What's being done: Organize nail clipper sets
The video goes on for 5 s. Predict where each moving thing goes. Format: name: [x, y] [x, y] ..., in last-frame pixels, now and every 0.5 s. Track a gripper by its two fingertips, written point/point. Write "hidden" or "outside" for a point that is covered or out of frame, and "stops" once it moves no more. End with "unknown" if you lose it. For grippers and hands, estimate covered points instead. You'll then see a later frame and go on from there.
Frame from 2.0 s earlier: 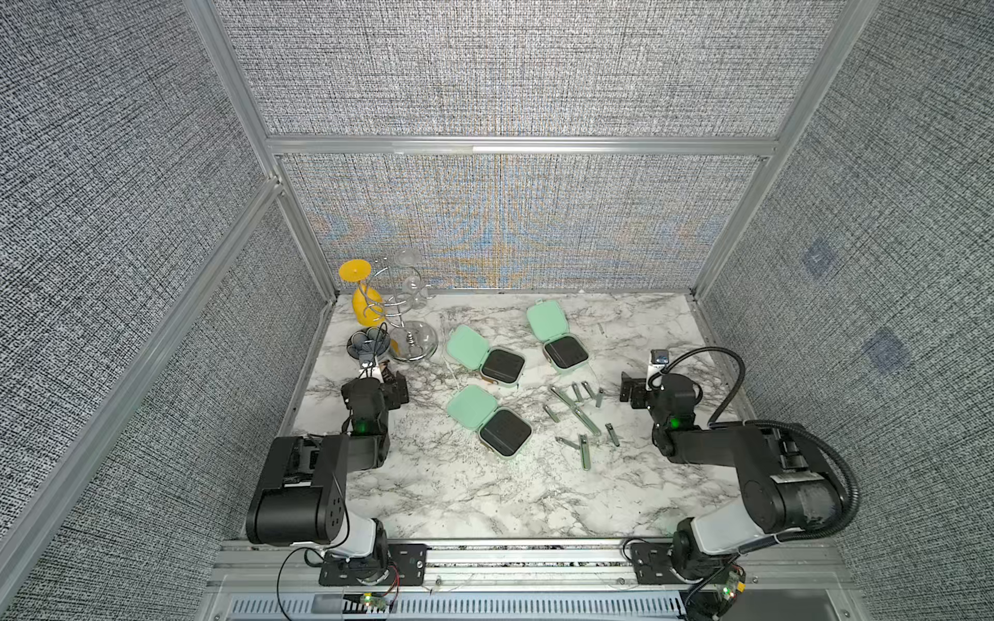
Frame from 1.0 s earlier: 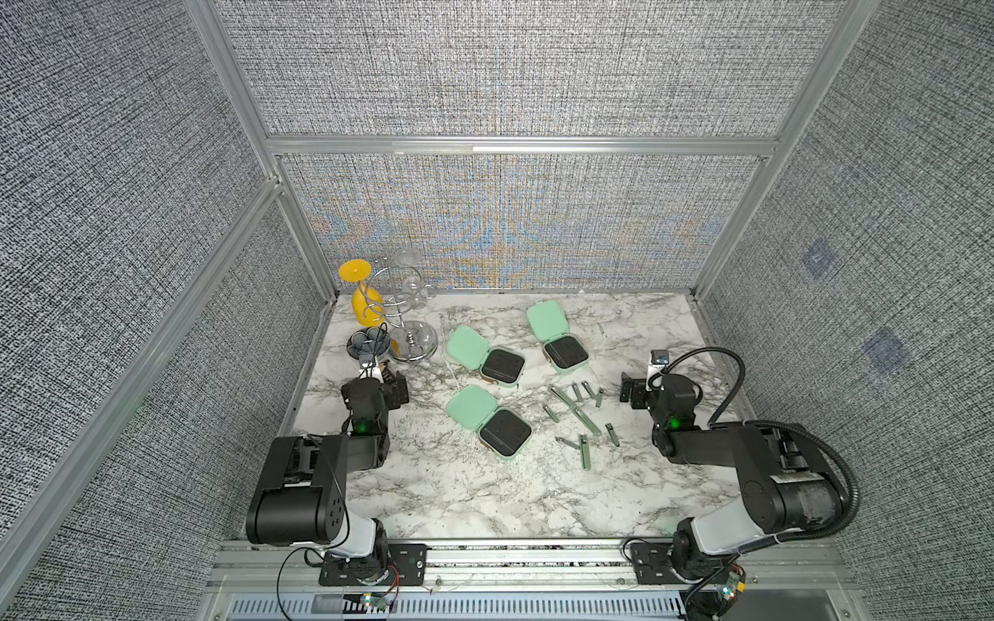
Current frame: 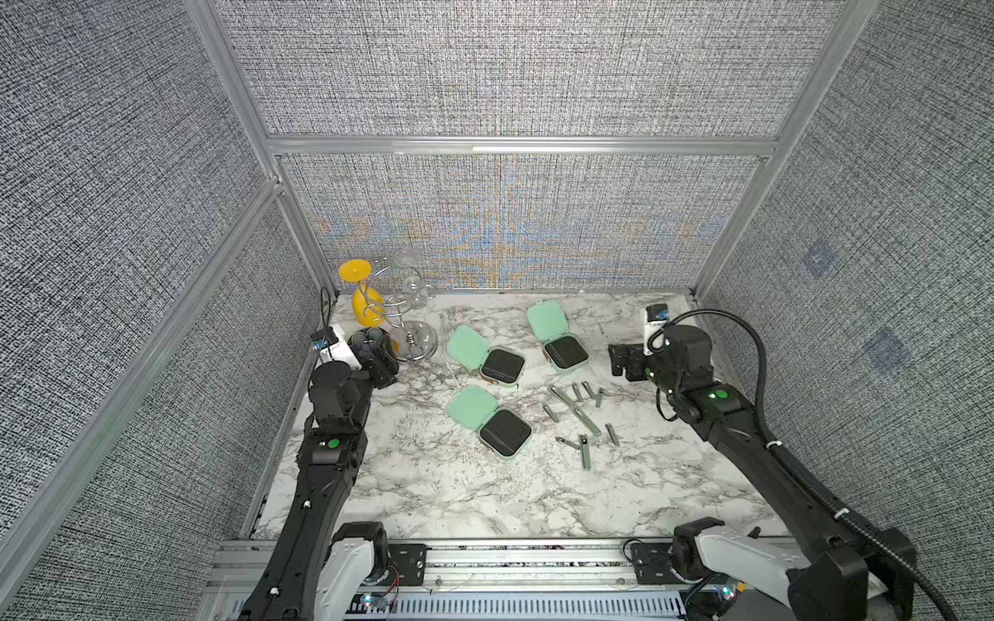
robot's left gripper: [357, 349]/[386, 337] [443, 444]/[463, 433] [467, 462]/[482, 453] [480, 454]/[487, 448] [479, 449]/[486, 443] [486, 445]/[492, 439] [478, 447]/[484, 441] [468, 449]/[474, 443] [467, 452]/[479, 442] [467, 459]/[485, 444] [475, 453]/[491, 439]
robot's right gripper: [609, 347]/[647, 344] [559, 413]/[587, 405] [537, 412]/[561, 404] [565, 419]/[581, 414] [561, 421]/[577, 416] [530, 419]/[542, 414] [527, 423]/[536, 419] [528, 430]/[537, 428] [530, 429]/[540, 429] [525, 420]/[537, 416] [527, 426]/[532, 424]

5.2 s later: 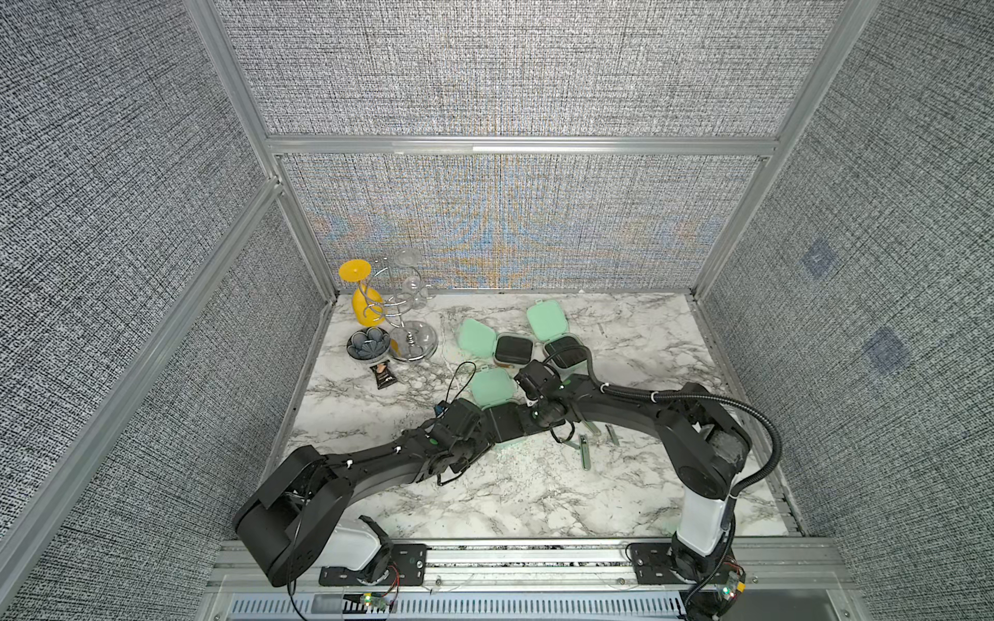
large green nail clipper: hidden hidden hidden hidden [564, 397] [558, 400] [550, 403] [542, 407] [529, 413] [515, 419] [502, 425]
robot's left gripper: [476, 452]/[492, 438] [474, 452]/[489, 441] [464, 441]/[479, 430] [466, 442]/[479, 432] [464, 442]/[477, 433] [462, 444]/[475, 434] [462, 444]/[475, 435] [460, 438]/[473, 428] [446, 440]/[459, 431] stops
robot's right gripper: [527, 426]/[528, 425] [524, 426]/[529, 425] [532, 413]/[545, 409] [556, 403]/[570, 398] [554, 396]/[567, 390] [557, 396]/[564, 393] [558, 394]/[563, 392] [541, 402]/[547, 401] [510, 413]/[516, 412] [500, 418]/[506, 417] [499, 420]/[505, 419]

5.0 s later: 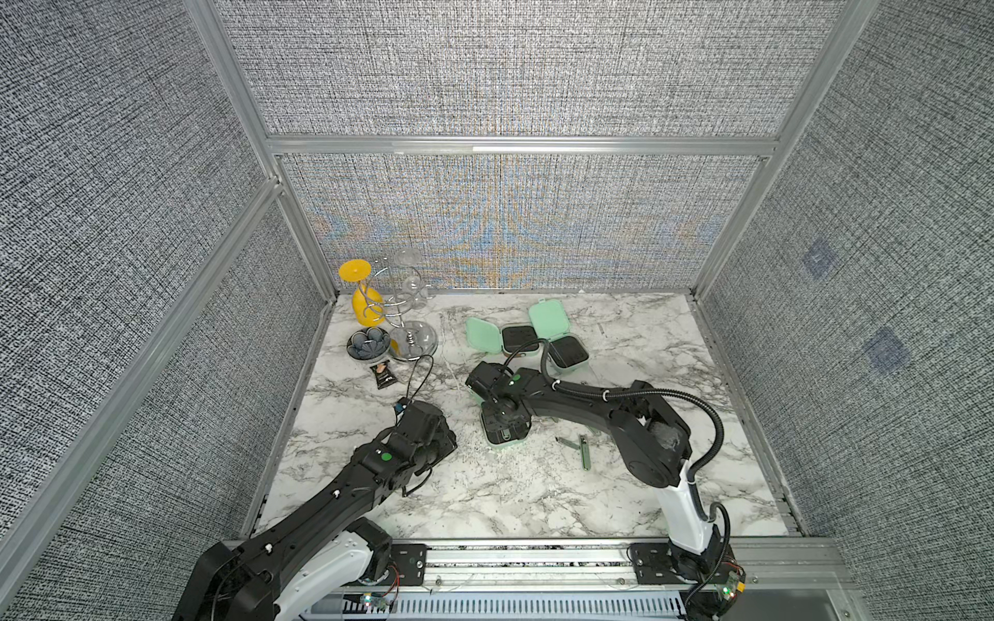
robot's left gripper: [441, 444]/[453, 435] [441, 445]/[453, 435] [440, 445]/[453, 435] [455, 441]/[473, 429] [463, 439]/[480, 429] [471, 432]/[485, 423] [470, 434]/[483, 426] [471, 434]/[483, 426] [466, 439]/[478, 431] [462, 431]/[475, 424] [458, 428]/[470, 421]
robot's right gripper: [499, 420]/[505, 419] [498, 422]/[504, 420] [496, 422]/[510, 419] [494, 413]/[506, 410] [495, 408]/[502, 406] [492, 409]/[499, 407] [493, 411]/[498, 410] [493, 414]/[498, 413] [490, 397]/[501, 394] [537, 404]/[548, 400] [541, 410]/[554, 404]

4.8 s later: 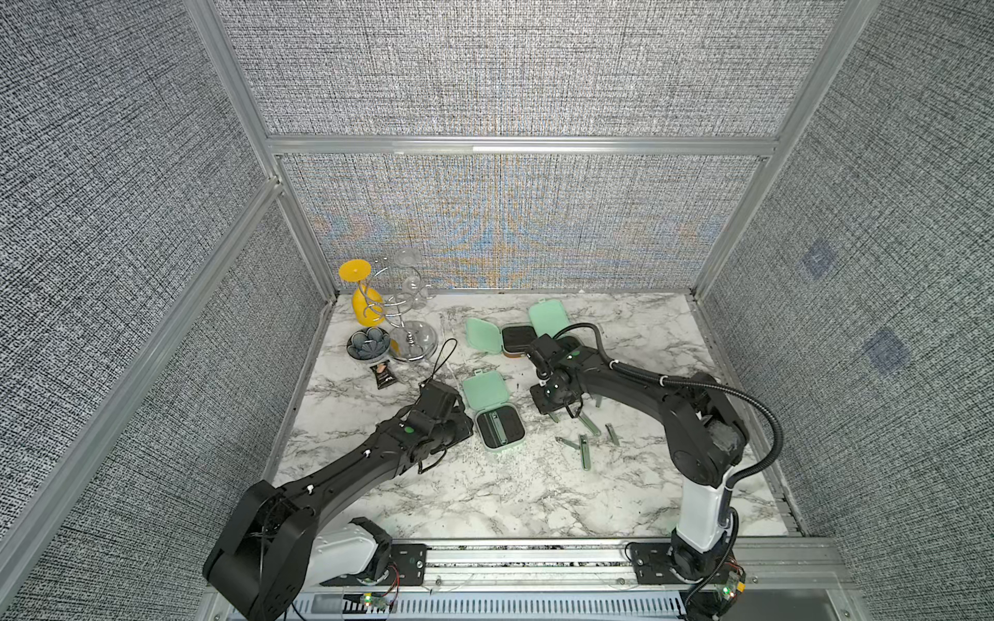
small green nail clipper: [551, 413] [551, 413] [551, 413] [538, 417] [514, 424] stops
robot's right gripper: [540, 407]/[553, 402] [543, 414]/[555, 409] [547, 411]/[552, 409] [545, 407]/[548, 406] [515, 417]/[517, 416] [503, 423]/[506, 422] stops

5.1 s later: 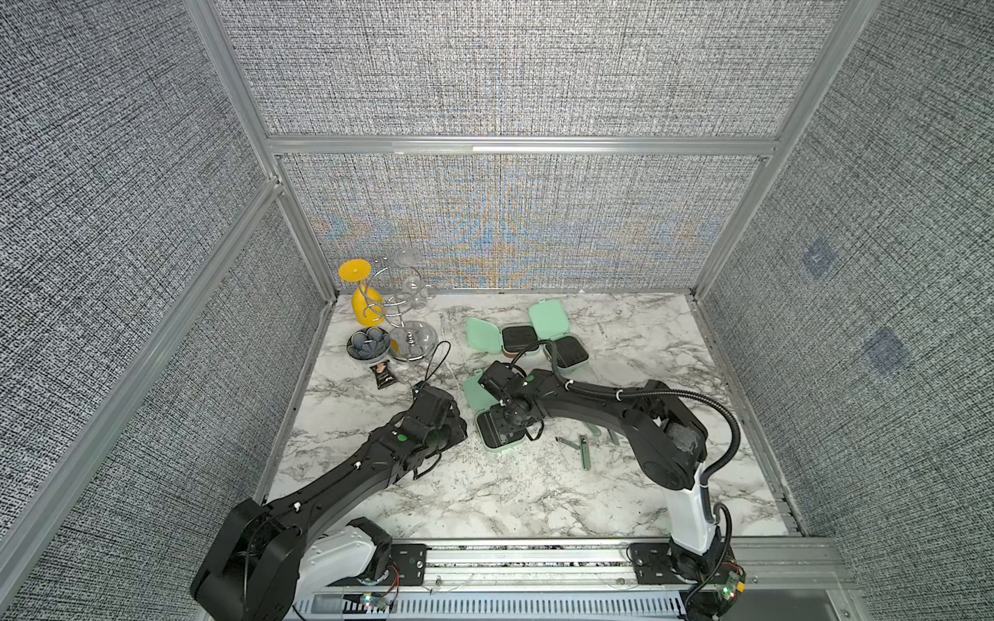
robot's right gripper: [504, 424]/[514, 420] [504, 418]/[510, 416] [504, 418]/[506, 418] [504, 420]/[506, 420] [504, 421]/[506, 421] [501, 394]/[510, 392] [563, 385]/[573, 384] [586, 409]/[597, 409] [606, 433]/[619, 434] [606, 432]/[618, 433] [608, 430]/[611, 431]

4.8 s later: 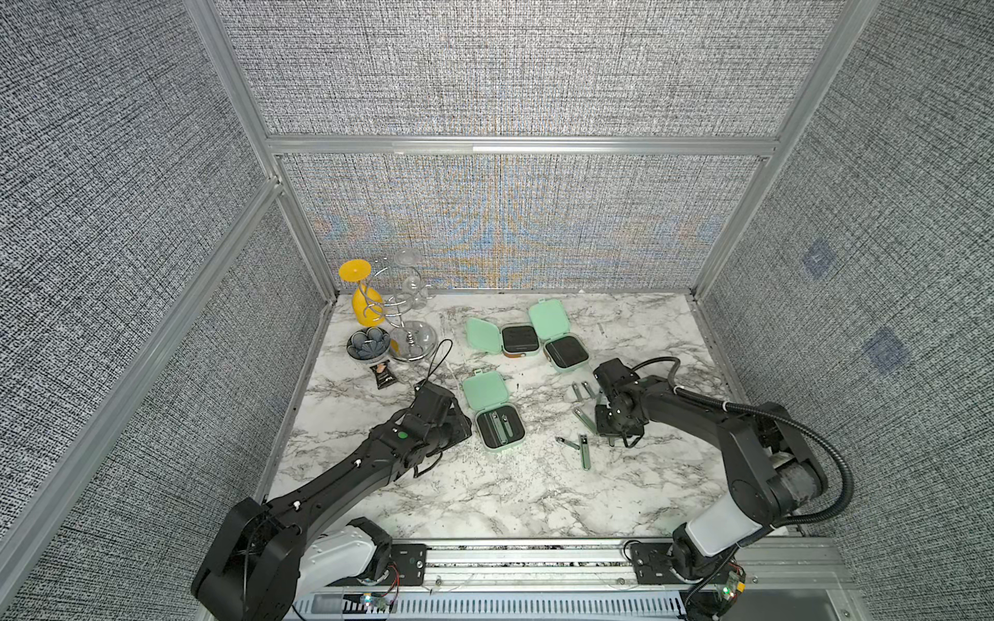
slim green nail clipper: [610, 435] [579, 421] [535, 419] [515, 423] stops
robot's right gripper: [607, 431]/[613, 431] [596, 416]/[598, 416] [524, 407]/[526, 406] [507, 418]/[509, 417] [510, 419]/[512, 418] [509, 419]/[512, 418] [511, 419]/[513, 418] [509, 420]/[516, 417] [511, 416]/[517, 414] [509, 410]/[511, 409] [507, 411]/[509, 410]

